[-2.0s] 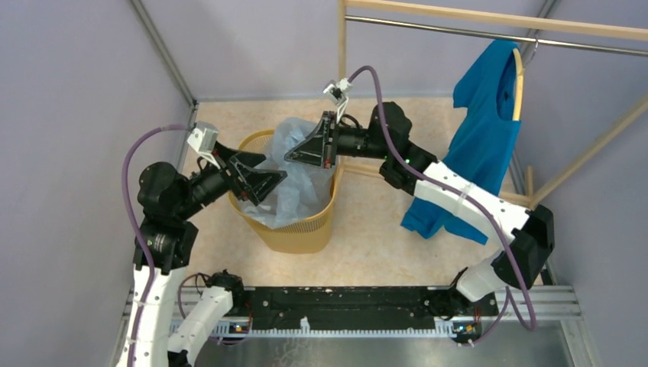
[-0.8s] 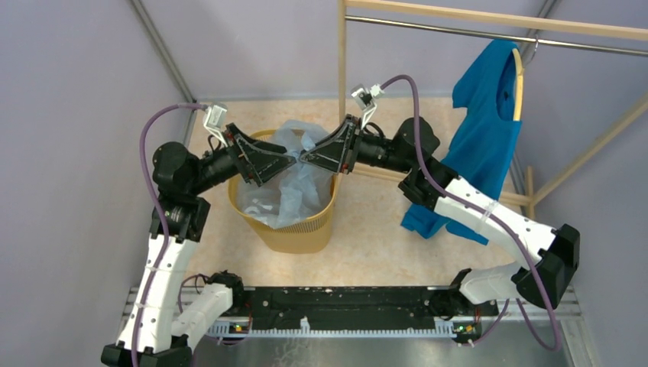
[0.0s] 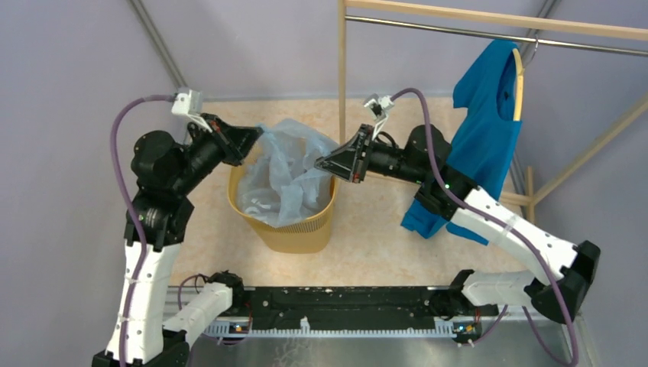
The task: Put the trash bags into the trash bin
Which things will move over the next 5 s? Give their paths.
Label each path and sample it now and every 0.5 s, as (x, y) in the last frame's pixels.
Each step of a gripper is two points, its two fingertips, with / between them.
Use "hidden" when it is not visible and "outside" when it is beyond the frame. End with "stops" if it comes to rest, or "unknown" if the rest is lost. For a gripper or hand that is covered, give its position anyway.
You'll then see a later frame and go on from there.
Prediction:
translucent blue trash bag: (287, 173) (277, 175) (283, 173) (281, 172) (278, 177) (275, 183) (276, 184) (278, 174) (282, 171) (286, 170) (290, 171)
robot's left gripper: (261, 129)/(261, 129) (209, 160)/(209, 160) (203, 149)/(203, 149) (195, 153)/(195, 153) (225, 163)/(225, 163) (236, 153)/(236, 153) (234, 155)/(234, 155) (196, 151)/(196, 151) (186, 146)/(186, 146) (197, 145)/(197, 145) (193, 158)/(223, 143)
robot's right gripper: (315, 162)/(315, 161) (324, 172)/(324, 172) (353, 159)/(353, 159) (353, 158)/(353, 157) (305, 170)/(305, 169) (269, 193)/(269, 193) (280, 195)/(281, 195) (343, 163)/(344, 163) (367, 173)/(367, 173) (380, 169)/(381, 169) (361, 185)/(369, 179)

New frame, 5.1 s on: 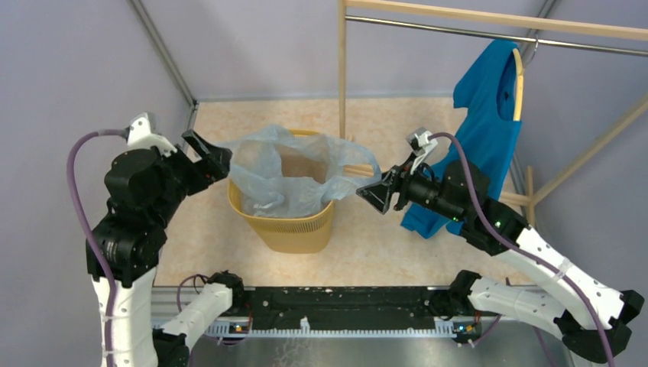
translucent blue trash bag: (291, 171) (292, 171) (289, 171) (277, 172) (272, 179) (274, 181) (278, 180) (277, 184) (286, 183) stops
robot's left gripper: (201, 164)/(229, 150) (224, 174)/(245, 162) (229, 168)/(234, 165) (201, 186)/(201, 186) (200, 210)/(200, 210) (198, 216)/(198, 216) (205, 214)/(205, 214) (199, 219)/(199, 219) (226, 213)/(227, 213) (191, 224)/(217, 205) (189, 190)/(223, 177)
robot's right gripper: (358, 188)/(372, 178) (353, 186)/(367, 182) (350, 174)/(359, 178) (350, 193)/(351, 193) (346, 215)/(347, 214) (350, 217)/(350, 217) (359, 217)/(359, 217) (357, 220)/(357, 219) (361, 208)/(362, 208) (363, 212)/(380, 196) (349, 180)/(369, 161)

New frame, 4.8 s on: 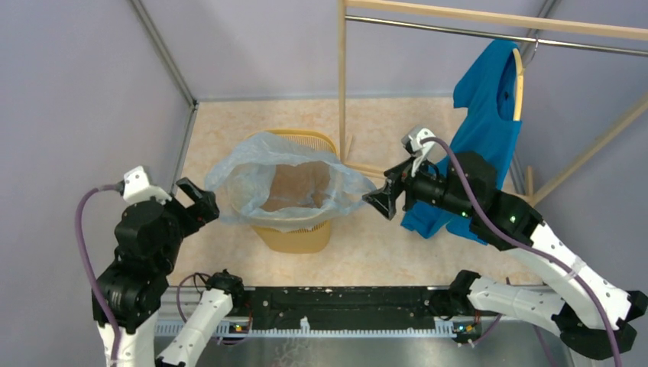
robot's left gripper: (179, 210)/(212, 193) (193, 177)/(226, 167) (199, 173)/(231, 166) (210, 153)/(225, 149) (216, 142)/(225, 140) (215, 148)/(222, 146) (229, 147)/(233, 145) (233, 147)/(234, 147) (235, 182)/(236, 181) (222, 191)/(238, 183) (237, 207)/(246, 202)
robot's right gripper: (363, 195)/(383, 173) (338, 170)/(351, 158) (338, 155)/(345, 150) (343, 144)/(343, 144) (341, 135)/(342, 134) (332, 133)/(333, 132) (329, 133)/(329, 133) (332, 147)/(333, 147) (332, 145)/(336, 144) (342, 146)/(363, 142) (343, 178)/(360, 175)

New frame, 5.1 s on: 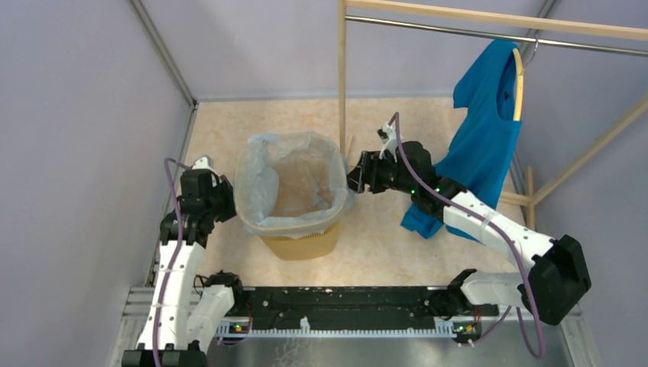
robot's left gripper: (239, 206)/(245, 202) (255, 218)/(255, 218) (258, 222)/(258, 222) (221, 211)/(238, 195) (208, 224)/(231, 202) (201, 211)/(224, 190) (232, 215)/(242, 207) (251, 221)/(251, 221) (257, 232)/(257, 232) (241, 230)/(253, 215) (200, 231)/(220, 204)
robot's right gripper: (342, 180)/(358, 178) (341, 178)/(343, 178) (344, 192)/(344, 192) (346, 186)/(347, 186) (344, 184)/(345, 183) (344, 184)/(345, 184) (339, 184)/(344, 184) (337, 191)/(338, 191) (341, 193)/(341, 193) (344, 193)/(352, 193) (352, 184)/(366, 182)

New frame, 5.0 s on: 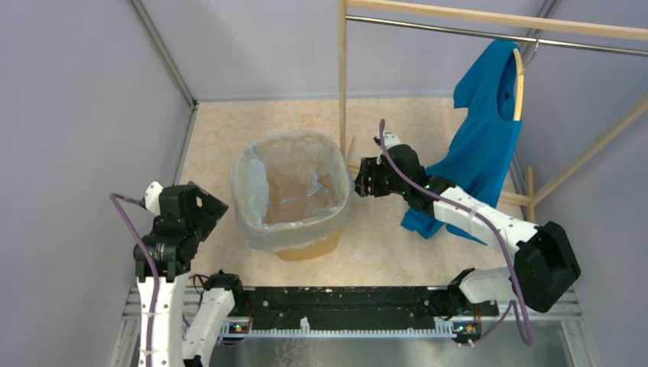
translucent blue trash bag: (293, 191) (294, 191) (294, 191) (294, 191) (294, 191) (291, 187) (291, 186) (292, 186) (292, 186) (274, 168) (245, 138)
yellow trash bin: (294, 197) (294, 197) (294, 197) (294, 197) (294, 197) (294, 197) (294, 196) (294, 196) (294, 196) (276, 179) (247, 151)
robot's left gripper: (199, 232)/(220, 205) (236, 151)/(256, 147) (282, 170)/(294, 172) (266, 189)/(283, 190) (300, 187)/(323, 191) (296, 214)/(321, 216) (295, 203)/(324, 205) (276, 174)/(305, 179) (239, 152)/(271, 159) (208, 153)/(243, 161) (178, 155)/(216, 162)
robot's right gripper: (353, 185)/(367, 183) (356, 179)/(374, 174) (356, 180)/(374, 176) (355, 180)/(374, 177) (356, 185)/(374, 181) (354, 190)/(372, 186) (355, 191)/(378, 187) (363, 216)/(389, 203) (332, 245)/(354, 225) (300, 228)/(326, 212) (267, 199)/(290, 180)

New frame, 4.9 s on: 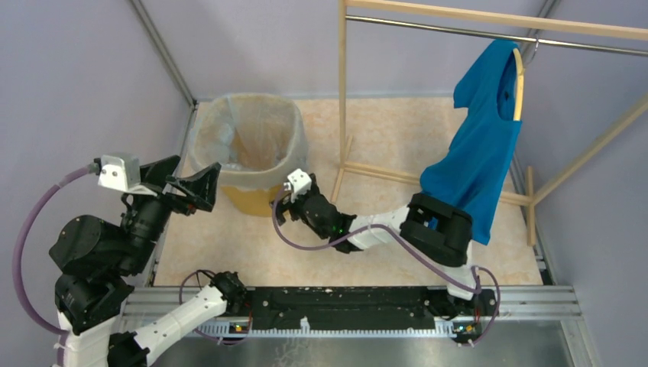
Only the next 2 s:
translucent blue trash bag: (249, 142) (219, 114) (203, 99) stops
yellow trash bin: (251, 155) (222, 129) (208, 116) stops
robot's left gripper: (181, 155)/(218, 162) (175, 155)/(213, 161) (178, 159)/(215, 163) (195, 154)/(232, 159) (228, 133)/(263, 139)
robot's right gripper: (270, 203)/(294, 185) (245, 175)/(266, 155) (228, 165)/(249, 148) (288, 179)/(314, 162) (438, 142)/(468, 124)

